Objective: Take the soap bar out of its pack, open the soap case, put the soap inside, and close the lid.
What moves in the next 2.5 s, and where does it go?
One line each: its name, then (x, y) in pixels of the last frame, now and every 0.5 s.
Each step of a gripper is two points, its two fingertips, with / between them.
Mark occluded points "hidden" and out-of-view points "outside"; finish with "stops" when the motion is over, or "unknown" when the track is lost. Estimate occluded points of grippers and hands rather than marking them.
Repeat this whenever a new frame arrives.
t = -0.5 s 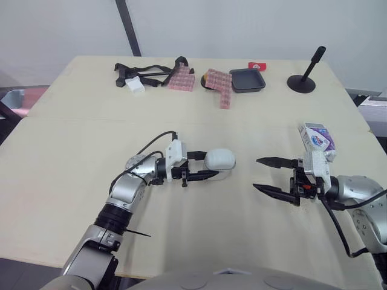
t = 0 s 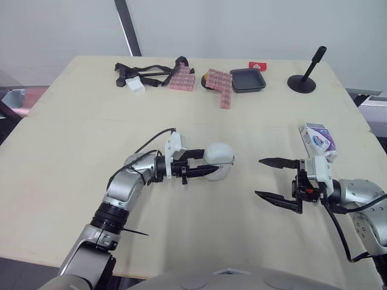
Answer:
white soap case: (218, 162) (216, 183) (211, 184) (210, 184) stops
left gripper: (219, 167)/(216, 156) (219, 179)/(214, 174) (215, 178)/(211, 175) (207, 175)/(201, 167) (199, 172)/(191, 159) (194, 170)/(184, 154)

